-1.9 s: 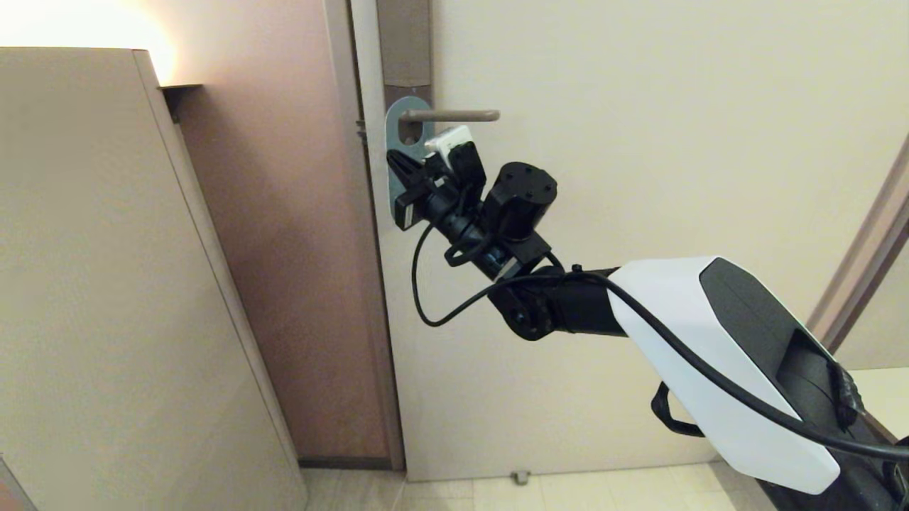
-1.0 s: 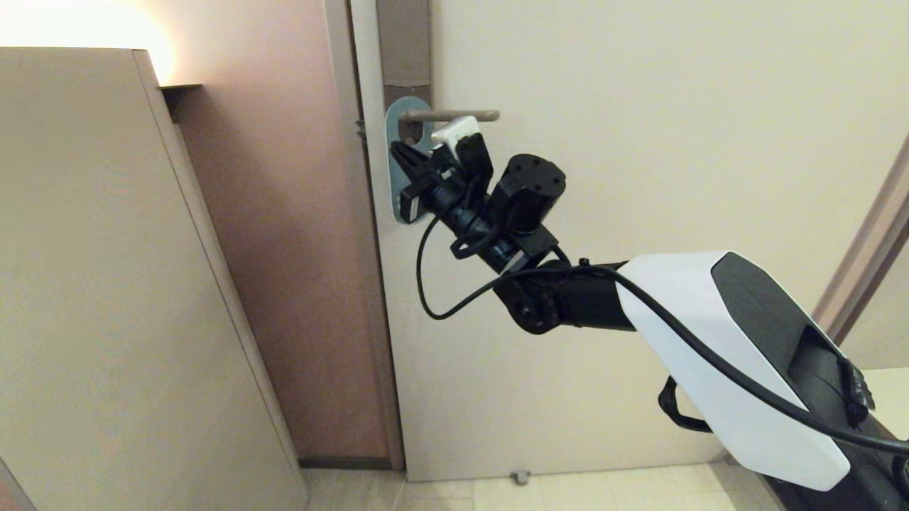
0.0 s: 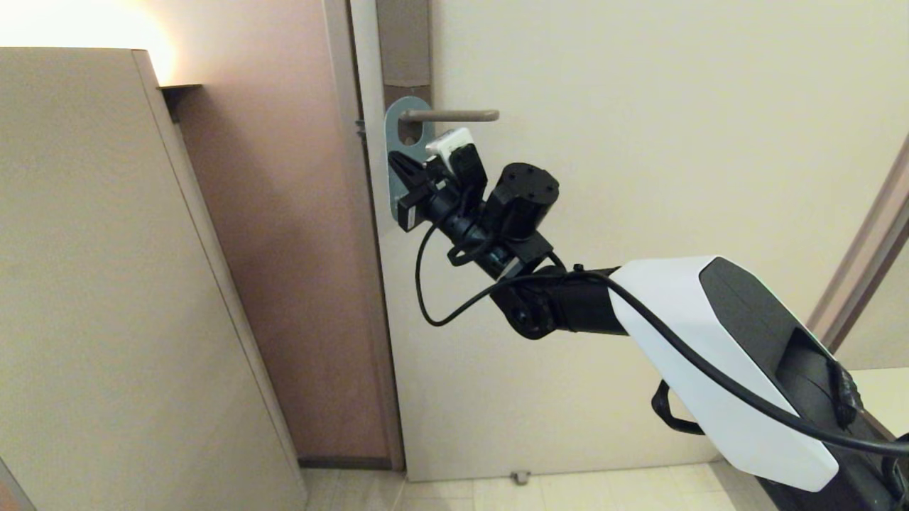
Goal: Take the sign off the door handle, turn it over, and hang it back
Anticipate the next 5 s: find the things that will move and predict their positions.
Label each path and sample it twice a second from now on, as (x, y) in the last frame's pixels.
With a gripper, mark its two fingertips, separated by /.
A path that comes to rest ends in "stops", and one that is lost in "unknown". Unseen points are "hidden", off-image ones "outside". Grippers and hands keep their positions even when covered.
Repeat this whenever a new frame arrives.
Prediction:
robot's right gripper: (392, 151)/(393, 151) (392, 152)/(393, 152) (391, 152)/(393, 151) (390, 153)/(391, 152) (393, 149)/(395, 148) (409, 144)/(410, 143) (412, 152)/(413, 152) (425, 190)/(426, 189) (450, 221)/(451, 221) (506, 202)/(507, 201) (556, 160)/(557, 159)

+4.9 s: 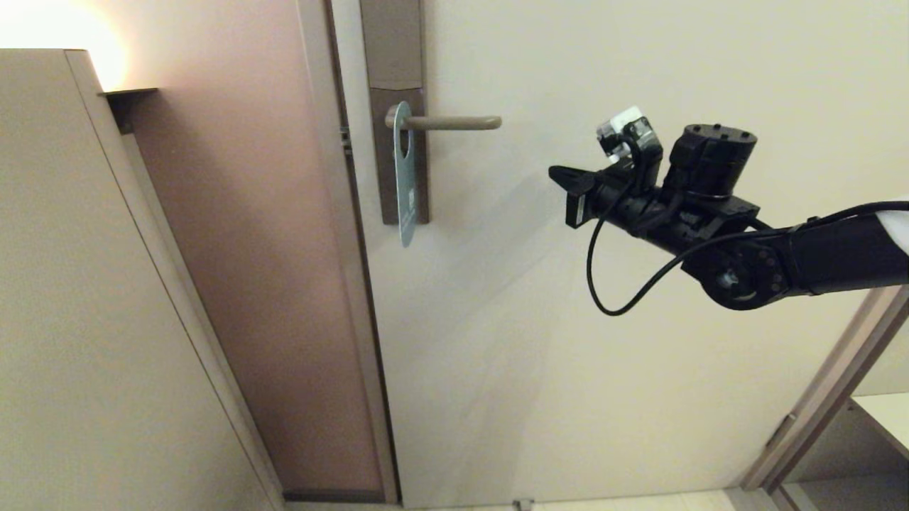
blue do-not-disturb sign: (405, 173) (409, 173) (406, 173) (403, 173) (401, 172) (401, 170) (401, 169) (400, 167) (399, 165) (401, 161) (403, 154)
robot's right gripper: (551, 167)/(552, 167) (546, 157)/(547, 156) (494, 178)/(495, 177) (443, 150)/(445, 149) (407, 163)/(408, 162) (371, 153)/(373, 152) (359, 176)/(360, 175) (364, 177)/(365, 176) (373, 184)/(374, 183) (403, 184)/(404, 184) (419, 173)/(420, 172)

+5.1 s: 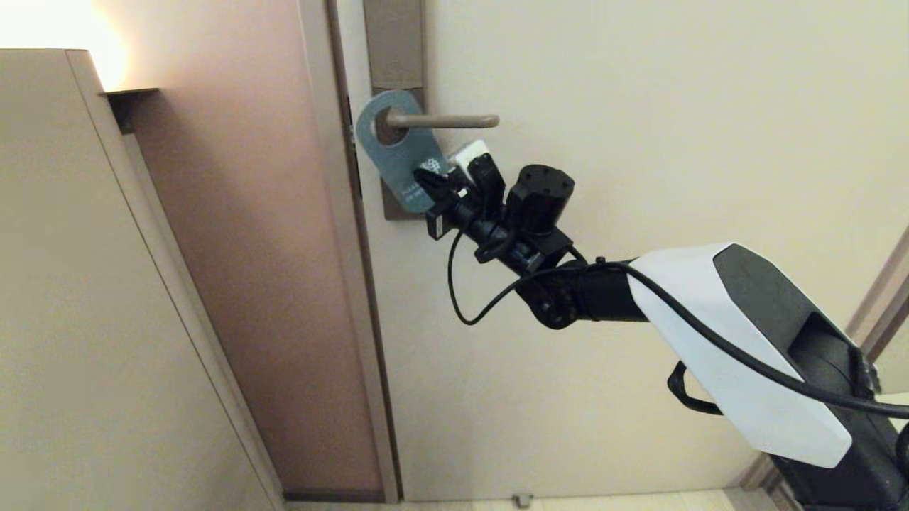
blue do-not-disturb sign: (403, 152) (403, 163) (401, 171) stops
robot's right gripper: (425, 167)/(426, 167) (454, 170)/(455, 169) (483, 176)/(484, 175) (548, 185)/(549, 184) (598, 155)/(599, 154) (657, 165)/(659, 164) (695, 165)/(696, 165) (724, 188)/(725, 187) (783, 282)/(784, 282) (862, 426)/(863, 425) outside

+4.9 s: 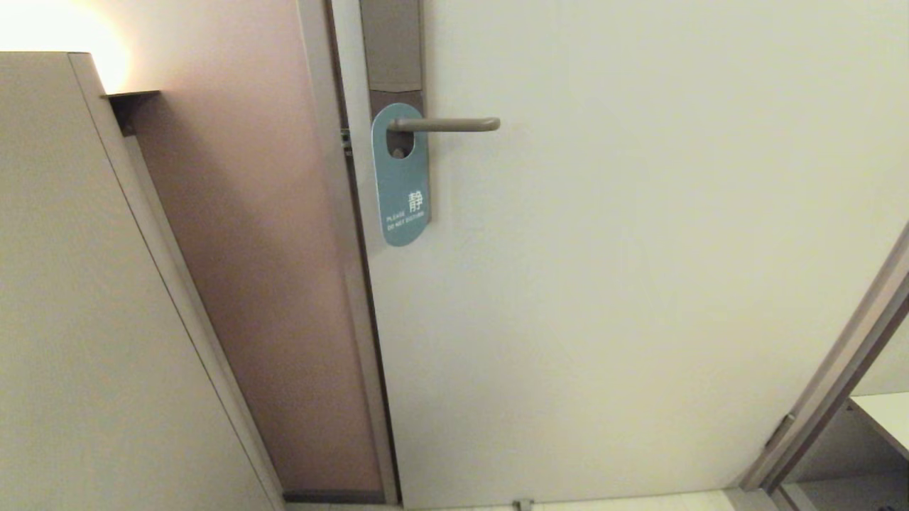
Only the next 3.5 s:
robot's right gripper: (888, 509)/(890, 508) outside outside outside stops

